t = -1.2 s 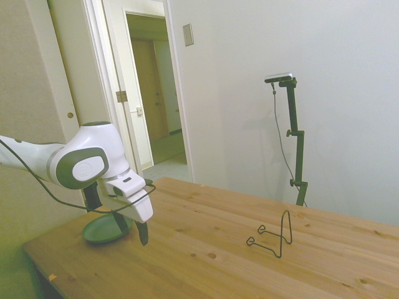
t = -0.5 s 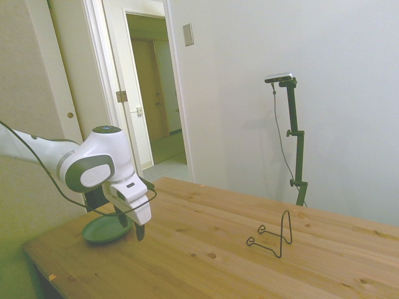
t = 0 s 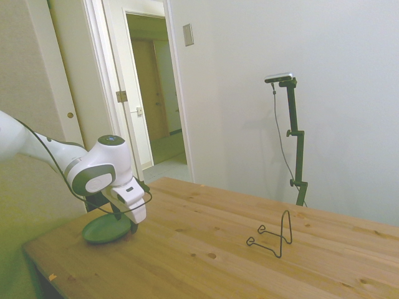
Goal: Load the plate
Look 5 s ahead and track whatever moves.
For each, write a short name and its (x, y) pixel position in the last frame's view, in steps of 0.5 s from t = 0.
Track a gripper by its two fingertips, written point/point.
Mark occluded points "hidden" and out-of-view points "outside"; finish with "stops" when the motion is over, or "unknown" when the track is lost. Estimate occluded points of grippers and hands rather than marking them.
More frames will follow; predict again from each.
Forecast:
green plate: (108, 229) (108, 229) (108, 229) (108, 229) (108, 229) (110, 229) (118, 229) (136, 221) (168, 205) (202, 195) (240, 197)
gripper: (134, 230)/(120, 217) (127, 236)/(113, 224) (126, 239)/(113, 226) (128, 237)/(115, 224) (127, 236)/(119, 228) (126, 234)/(124, 233) (133, 236)/(133, 236) (140, 212)/(140, 212) (168, 185)/(168, 185) (208, 171)/(208, 171) (252, 165)/(252, 165)

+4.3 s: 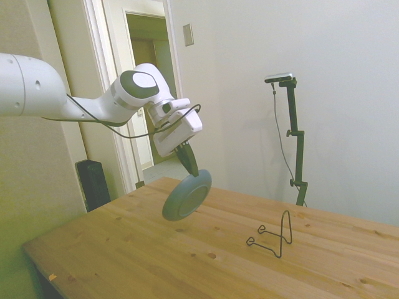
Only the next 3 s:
green plate: (187, 195) (225, 196) (263, 197) (271, 204) (268, 212) (269, 215) (270, 218)
gripper: (193, 173)/(193, 173) (232, 166)/(232, 166) (271, 168)/(271, 168) (277, 177)/(277, 177) (274, 184)/(274, 184) (275, 189)/(275, 189) (275, 187)/(272, 190)

